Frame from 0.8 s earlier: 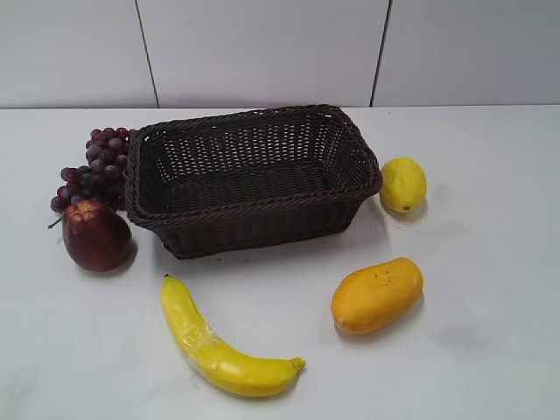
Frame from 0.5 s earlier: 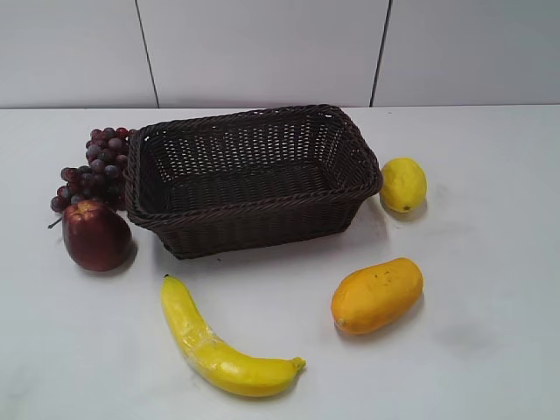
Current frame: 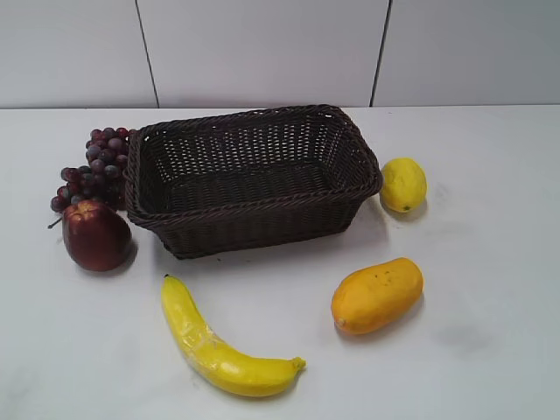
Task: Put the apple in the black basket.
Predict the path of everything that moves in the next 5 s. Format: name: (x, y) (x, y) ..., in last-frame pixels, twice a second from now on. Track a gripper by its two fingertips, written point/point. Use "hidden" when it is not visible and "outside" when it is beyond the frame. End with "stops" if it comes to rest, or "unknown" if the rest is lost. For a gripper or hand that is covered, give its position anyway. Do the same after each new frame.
dark red apple: (96, 235) (96, 235) (96, 235) (96, 235) (96, 235) (96, 235) (96, 235) (95, 236) (94, 239) (123, 219) (171, 184)
robot's left gripper: outside outside outside outside outside outside/(24, 210) (48, 188)/(93, 206) (69, 208)/(111, 225) (76, 221)/(114, 235) (60, 195)/(99, 210) (96, 22)/(138, 46)

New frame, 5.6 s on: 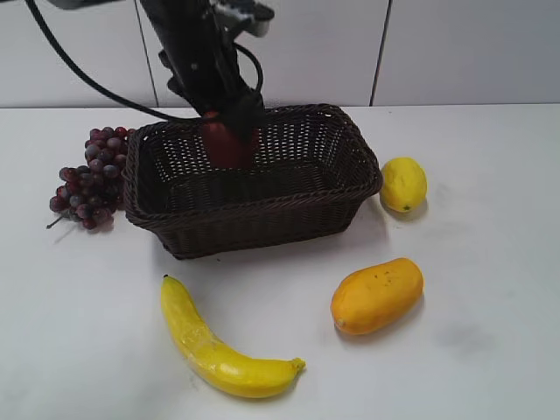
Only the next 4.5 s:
dark red apple: (229, 141) (233, 171) stops
robot's left gripper: (220, 117)/(251, 140) (221, 152)/(254, 175) (214, 128)/(252, 149) (176, 87)/(221, 97) (44, 117)/(98, 125) outside outside stops

